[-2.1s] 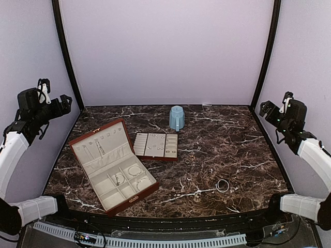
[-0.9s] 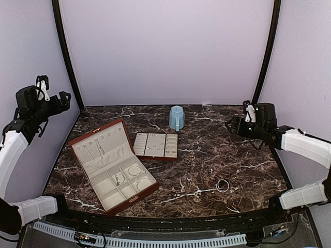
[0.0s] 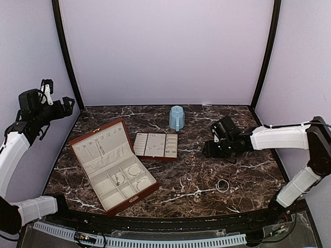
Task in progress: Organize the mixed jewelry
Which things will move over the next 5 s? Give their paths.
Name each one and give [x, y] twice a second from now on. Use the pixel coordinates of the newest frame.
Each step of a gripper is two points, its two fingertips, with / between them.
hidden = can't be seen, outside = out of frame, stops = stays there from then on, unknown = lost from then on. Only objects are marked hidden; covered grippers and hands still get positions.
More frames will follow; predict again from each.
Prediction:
white bangle bracelet: [222, 186] [222, 186] [222, 186] [222, 186] [222, 186] [222, 186] [223, 186] [220, 183] [211, 176] [197, 163] [166, 162]
robot's right gripper: [203, 152]/[213, 153] [201, 160]/[210, 159] [212, 177]/[219, 177] [214, 180]/[219, 181] [217, 181]/[221, 182] [219, 180]/[223, 181] [219, 181]/[221, 182] [218, 181]/[219, 181] [204, 172]/[204, 172] [195, 164]/[195, 164] [164, 146]/[164, 146]

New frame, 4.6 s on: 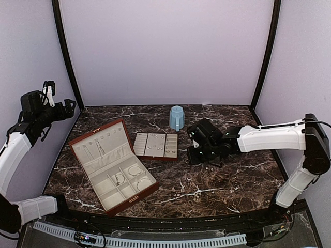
white bangle bracelet: [193, 159] [157, 163] [125, 169] [109, 175] [103, 179] [103, 182] [103, 185] [103, 188] stops
robot's left gripper: [58, 106]/[75, 103] [57, 106]/[75, 102] [58, 105]/[76, 102] [58, 105]/[75, 102] [57, 105]/[75, 102] [57, 105]/[75, 102] [57, 105]/[75, 102] [57, 105]/[74, 102] [57, 106]/[74, 103] [69, 91]/[84, 88] [68, 99]/[85, 97]
robot's right gripper: [190, 157]/[190, 157] [152, 149]/[152, 149] [120, 168]/[120, 168] [105, 180]/[105, 180] [99, 182]/[99, 181] [99, 186]/[99, 186] [98, 186]/[100, 183] [100, 189]/[105, 182] [114, 159]/[123, 151] [167, 165]/[180, 160] [189, 186]/[200, 183]

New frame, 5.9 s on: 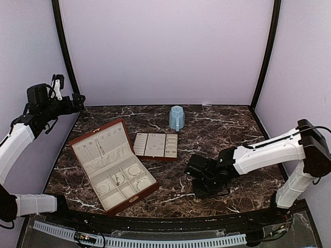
thin gold chain: [197, 196] [197, 196] [197, 196] [196, 196] [195, 196] [195, 195] [194, 195] [194, 196] [194, 195] [195, 192] [191, 192]
robot's right gripper: [197, 193]/[203, 192] [198, 193]/[202, 192] [197, 193]/[200, 192] [194, 191]/[198, 190] [193, 187]/[197, 186] [192, 186]/[197, 184] [193, 190]/[199, 188] [191, 192]/[196, 190] [198, 188]/[200, 188] [197, 184]/[203, 183] [188, 188]/[196, 187]

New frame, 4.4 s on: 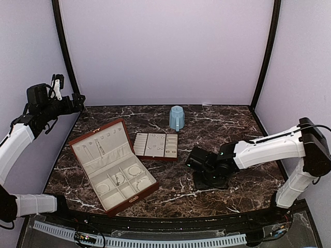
thin gold chain: [195, 192] [192, 192] [187, 193] [185, 192] [184, 191] [183, 191] [184, 187] [179, 181] [166, 167] [149, 157] [133, 168]
robot's right gripper: [198, 184]/[204, 183] [188, 188]/[196, 186] [186, 188]/[192, 187] [183, 185]/[189, 184] [186, 184]/[190, 183] [186, 184]/[188, 183] [189, 179]/[189, 179] [179, 172]/[180, 172] [164, 157]/[165, 157] [145, 148]/[145, 148] [129, 162]/[130, 161]

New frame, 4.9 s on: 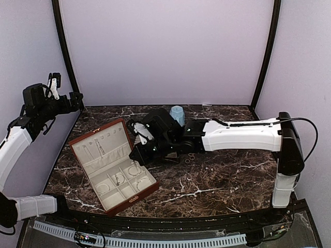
thin gold chain: [135, 164] [123, 181] [124, 187] [127, 191] [127, 192] stops
robot's right gripper: [131, 157]/[131, 157] [122, 177]/[122, 176] [120, 182]/[121, 181] [124, 186]/[124, 186] [124, 188]/[125, 187] [123, 190]/[126, 186] [120, 191]/[129, 182] [119, 183]/[131, 171] [136, 168]/[152, 160] [154, 177]/[172, 173] [152, 181]/[172, 179]

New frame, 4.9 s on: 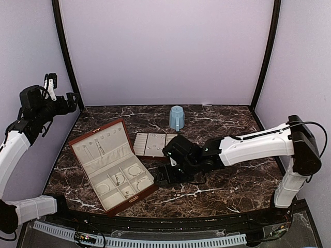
white bangle bracelet: [103, 188] [103, 188] [102, 188] [95, 187] [87, 184] stops
thin gold chain: [127, 194] [127, 194] [127, 194] [118, 194] [108, 193] stops
brown jewelry box with cream lining: [113, 167] [113, 167] [112, 167] [106, 166] [98, 165] stops
robot's right gripper: [155, 182]/[175, 179] [148, 184]/[165, 182] [142, 184]/[155, 182] [131, 181]/[144, 180] [121, 177]/[131, 176] [140, 150]/[152, 149] [166, 136]/[179, 135] [152, 130]/[165, 127] [142, 131]/[156, 127] [140, 134]/[153, 129] [140, 137]/[153, 132]

